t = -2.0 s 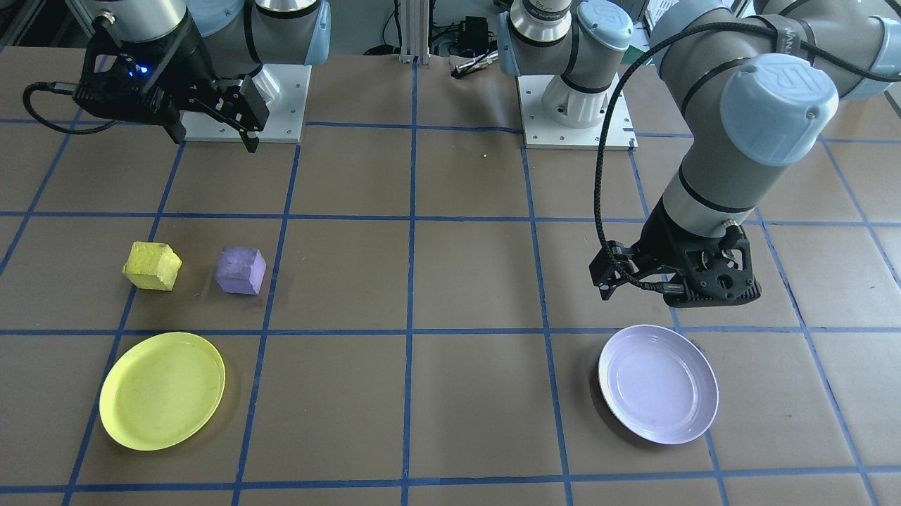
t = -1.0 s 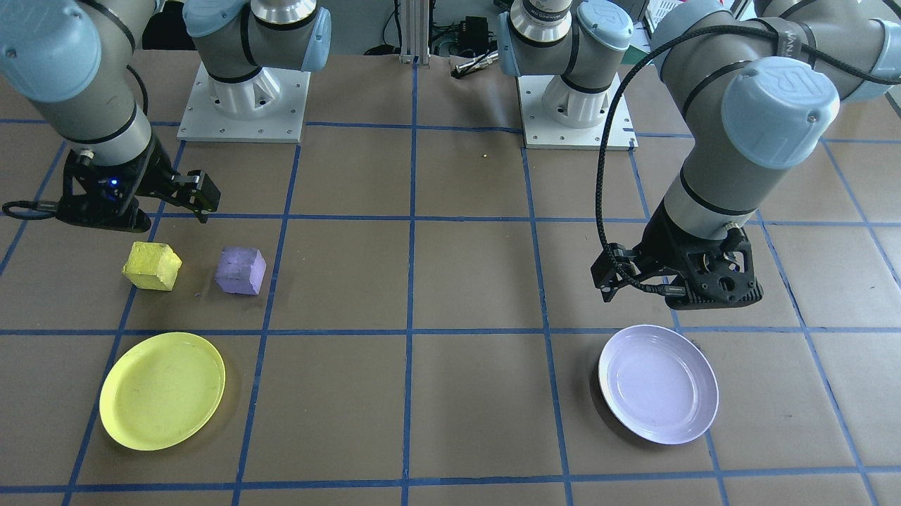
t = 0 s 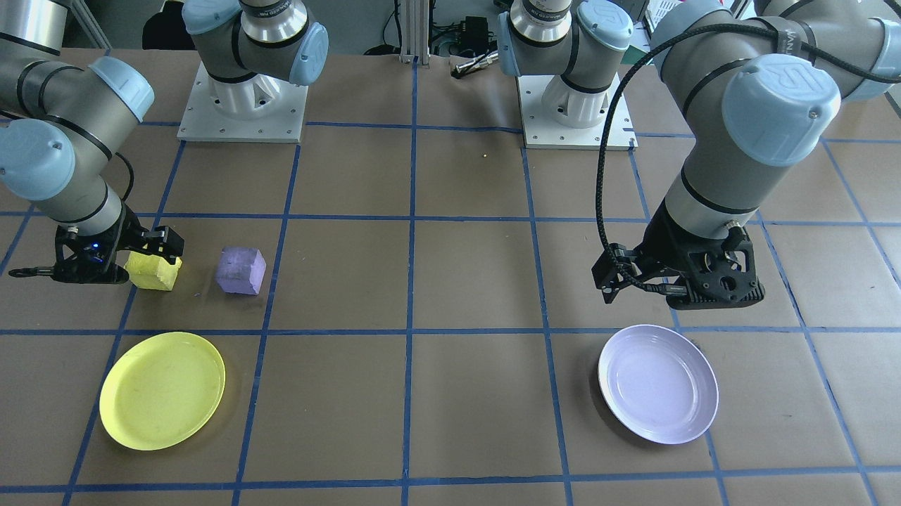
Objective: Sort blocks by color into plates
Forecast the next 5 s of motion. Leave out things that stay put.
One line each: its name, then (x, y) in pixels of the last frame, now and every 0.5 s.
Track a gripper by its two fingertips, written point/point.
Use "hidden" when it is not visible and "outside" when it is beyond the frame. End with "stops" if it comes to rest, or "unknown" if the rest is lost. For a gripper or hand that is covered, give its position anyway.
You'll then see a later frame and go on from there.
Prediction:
yellow block: (152, 266) (155, 269) (156, 297) (156, 332) (156, 364) (159, 362) stops
left gripper: (124, 267)/(176, 263) (131, 272)/(182, 266) (131, 300)/(183, 293) (130, 334)/(183, 327) (131, 363)/(186, 354) (161, 332)/(214, 327) (191, 302)/(242, 299) (218, 277)/(267, 275) (228, 276)/(276, 273) (266, 273)/(314, 269) (339, 266)/(389, 264)

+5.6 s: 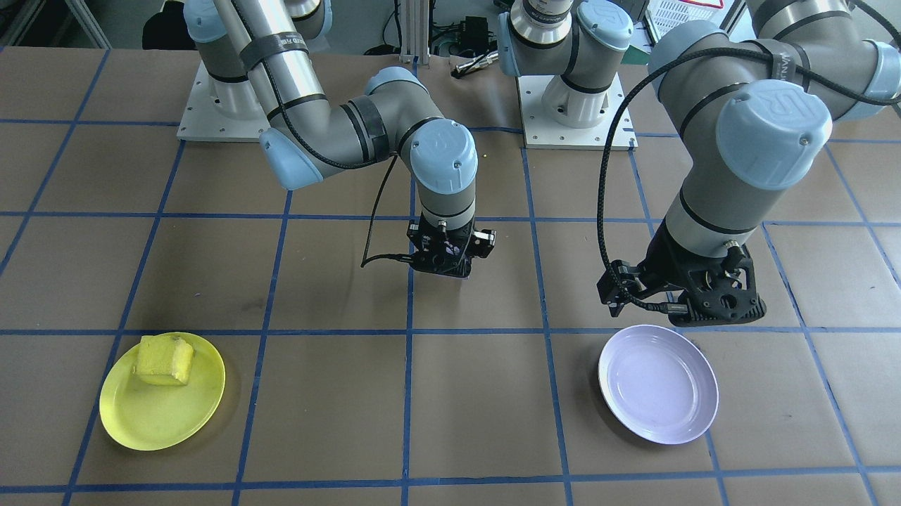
purple block: hidden hidden (456, 260) (456, 260) (456, 260) (456, 260) (456, 260) (456, 260) (475, 265) (495, 271) (533, 288)
left gripper: (429, 259)/(481, 257) (381, 263)/(447, 262) (333, 265)/(412, 265) (291, 228)/(370, 228) (249, 190)/(327, 191) (211, 158)/(290, 160) (210, 167)/(291, 167) (209, 175)/(291, 175) stops
right gripper: (614, 316)/(698, 313) (607, 313)/(690, 311) (599, 310)/(680, 308) (543, 290)/(621, 291) (488, 270)/(562, 273) (439, 253)/(508, 258) (437, 257)/(494, 261) (435, 261)/(480, 264) (454, 266)/(498, 270) (474, 270)/(519, 276) (512, 285)/(557, 294)

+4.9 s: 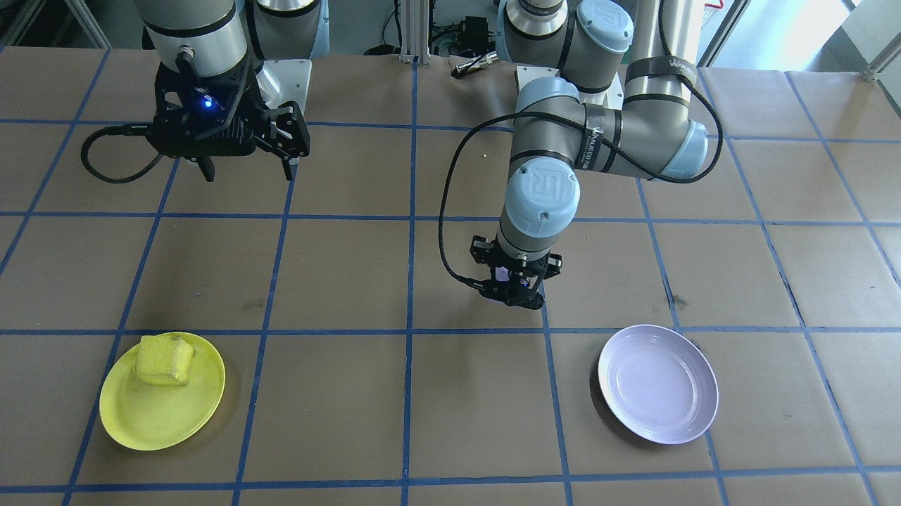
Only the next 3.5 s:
purple block: (511, 275) (605, 330) (673, 370) (676, 374) (674, 370) stops
left gripper: (208, 180)/(290, 180) (201, 185)/(282, 185) (194, 188)/(275, 189) stops
right gripper: (490, 274)/(535, 281) (586, 323)/(631, 337) (655, 358)/(701, 378) (656, 361)/(705, 381) (638, 353)/(703, 367) (619, 345)/(698, 352) (592, 334)/(674, 337) (576, 327)/(659, 327)

